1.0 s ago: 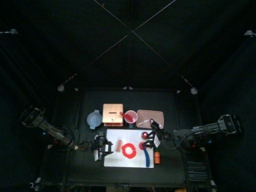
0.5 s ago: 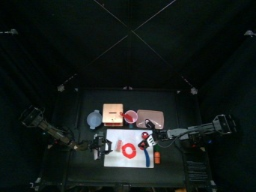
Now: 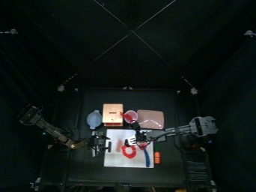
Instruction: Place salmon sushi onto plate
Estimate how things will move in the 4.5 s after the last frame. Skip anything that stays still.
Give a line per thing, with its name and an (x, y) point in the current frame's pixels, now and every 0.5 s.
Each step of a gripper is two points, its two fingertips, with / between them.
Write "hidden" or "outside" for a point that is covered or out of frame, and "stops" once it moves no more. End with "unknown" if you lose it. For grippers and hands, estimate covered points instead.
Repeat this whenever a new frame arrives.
salmon sushi piece: (119, 145) (119, 145) (119, 145) (119, 145) (120, 145) (127, 140) (143, 127) (152, 119) stops
left gripper: (110, 139)/(109, 148) (109, 139)/(108, 148) (107, 137)/(107, 145) (106, 136)/(106, 143) stops
right gripper: (124, 145)/(128, 145) (119, 145)/(125, 146) (117, 145)/(123, 146) (116, 145)/(122, 146) (118, 145)/(122, 146) (125, 139)/(130, 141) (141, 127)/(145, 128) (150, 119)/(155, 119) stops

